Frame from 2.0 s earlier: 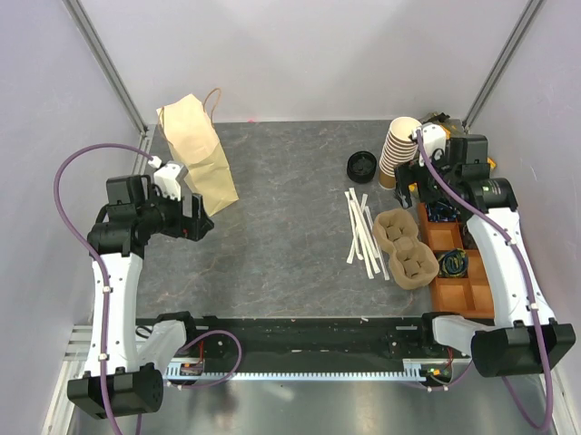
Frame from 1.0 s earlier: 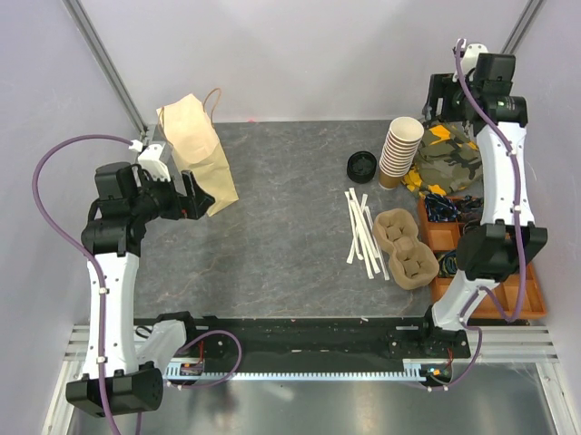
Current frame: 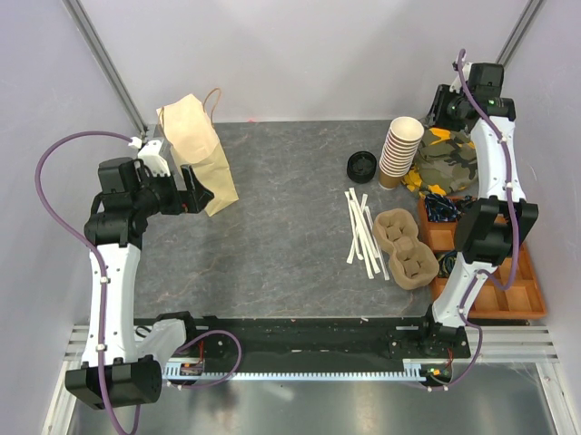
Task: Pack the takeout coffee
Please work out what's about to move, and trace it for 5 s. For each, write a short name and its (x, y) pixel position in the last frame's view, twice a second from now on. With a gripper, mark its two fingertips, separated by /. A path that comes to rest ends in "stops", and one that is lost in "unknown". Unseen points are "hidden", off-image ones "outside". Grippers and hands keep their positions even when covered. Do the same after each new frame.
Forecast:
robot's right gripper: (424, 123)/(434, 125) (421, 122)/(431, 124) (421, 124)/(427, 125) (421, 127)/(421, 127) (423, 123)/(423, 123) (425, 118)/(425, 118) (422, 121)/(423, 121) (420, 121)/(424, 122) (418, 123)/(421, 124) (419, 124)/(419, 124) (420, 119)/(420, 119)

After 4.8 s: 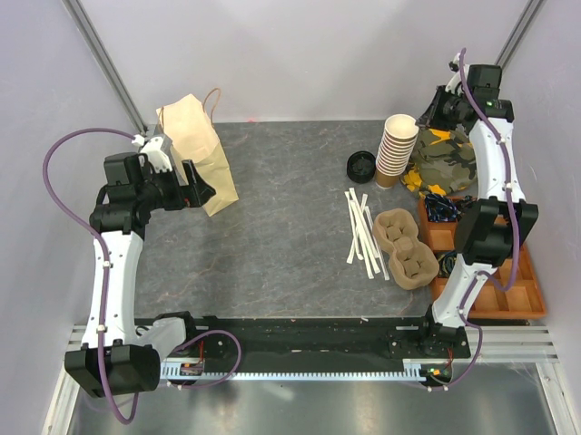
brown paper cup: (399, 135) (405, 126) (384, 129) (346, 156) (300, 219) (290, 241) stops
robot's left gripper: (186, 193)/(213, 190) (188, 193)/(215, 190) (190, 191)/(216, 189) (202, 186)/(225, 198) (208, 197)/(229, 210) (209, 199)/(229, 212) (210, 199)/(230, 212) (216, 196)/(236, 210) stops
robot's right gripper: (419, 123)/(419, 123) (426, 114)/(426, 114) (430, 99)/(430, 99) (356, 140)/(356, 140) (301, 213)/(301, 213) (294, 221)/(295, 220) (296, 203)/(309, 190) (341, 168)/(352, 154) (356, 180)/(359, 167) (362, 177)/(363, 167) (367, 179)/(367, 169)

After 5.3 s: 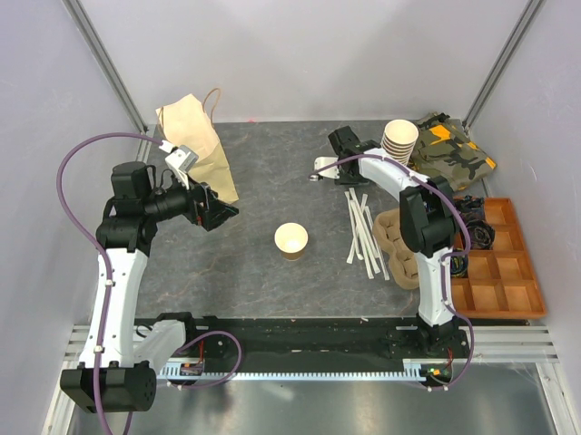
black plastic lid: hidden hidden hidden hidden hidden hidden (327, 171) (315, 195) (313, 216) (310, 221) (309, 222)
robot's left gripper: (218, 194)/(237, 209) (218, 193)/(237, 208) (219, 193)/(238, 208) (219, 193)/(238, 207) (220, 193)/(239, 208) (221, 193)/(239, 209) (231, 184)/(246, 212) (267, 180)/(278, 211) (295, 196)/(299, 215) (298, 204)/(300, 216) (299, 208)/(300, 216)
robot's right gripper: (367, 180)/(367, 170) (367, 180)/(367, 172) (367, 177)/(367, 174) (366, 174)/(366, 173) (364, 174)/(363, 173) (342, 164)/(342, 163) (316, 179)/(317, 177) (316, 205)/(316, 205) (319, 225)/(318, 225) (316, 227)/(315, 226) (314, 229)/(313, 229)

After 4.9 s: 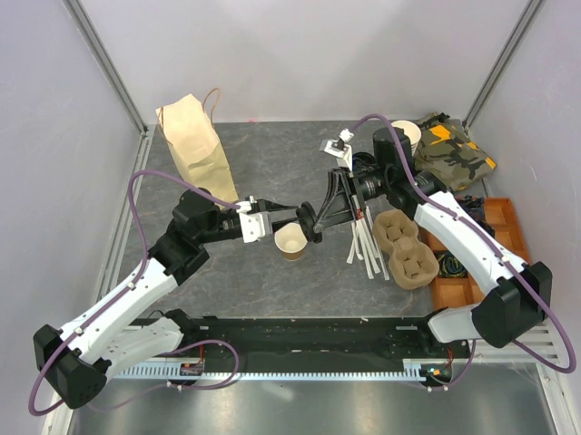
black plastic lid: (310, 222) (309, 224) (307, 226) (307, 228) (307, 229) (305, 231) (300, 230) (294, 231) (290, 233) stops
robot's left gripper: (299, 207)/(300, 216) (298, 209)/(299, 216) (296, 210)/(297, 218) (295, 211)/(296, 218) (297, 214)/(297, 217) (294, 217)/(294, 217) (295, 205)/(295, 205) (284, 220)/(284, 220) (280, 224)/(280, 224) stops
robot's right gripper: (314, 229)/(314, 228) (312, 230)/(312, 230) (311, 232)/(311, 231) (311, 234)/(311, 234) (311, 235)/(310, 235) (315, 225)/(307, 221) (329, 163)/(338, 161) (344, 197)/(363, 191) (347, 203)/(367, 196) stops

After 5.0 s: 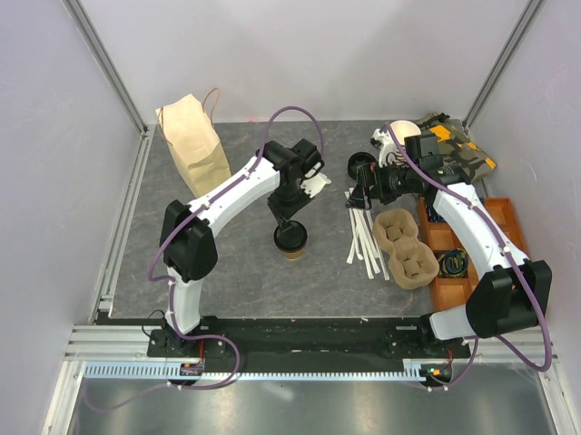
robot's left gripper: (283, 225)/(283, 226) (284, 205)/(297, 220) (253, 167)/(278, 192) (258, 233)/(273, 242) (279, 238)/(280, 239) (281, 233)/(281, 233) (276, 237)/(276, 237) (281, 228)/(282, 229) (285, 238)/(285, 238) (287, 224)/(287, 224) (289, 228)/(289, 228)
robot's right gripper: (347, 204)/(367, 196) (348, 206)/(367, 198) (325, 198)/(341, 177) (297, 204)/(309, 195) (298, 226)/(299, 226) (295, 236)/(295, 236) stops

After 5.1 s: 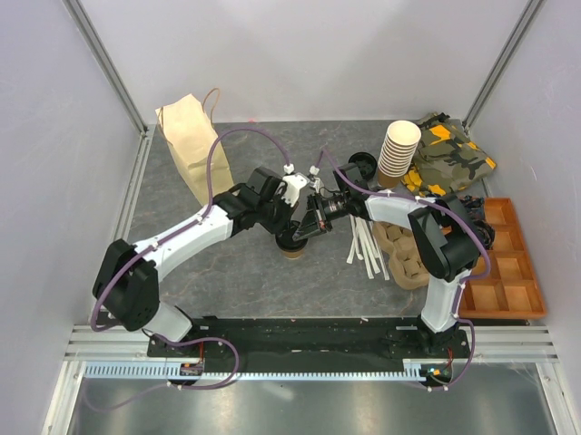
robot's left gripper: (289, 227)/(289, 227) (290, 229)/(290, 229) (283, 239)/(283, 239) (286, 232)/(286, 232) (292, 231)/(292, 232) stops
robot's right gripper: (295, 239)/(295, 239) (295, 238)/(295, 238) (295, 235)/(295, 235) (295, 221)/(295, 221) (308, 212)/(308, 212) (311, 210)/(313, 209) (305, 220)/(306, 220) (306, 223)/(308, 222) (301, 235)/(302, 234) (307, 252)/(308, 251) (302, 225)/(303, 223)

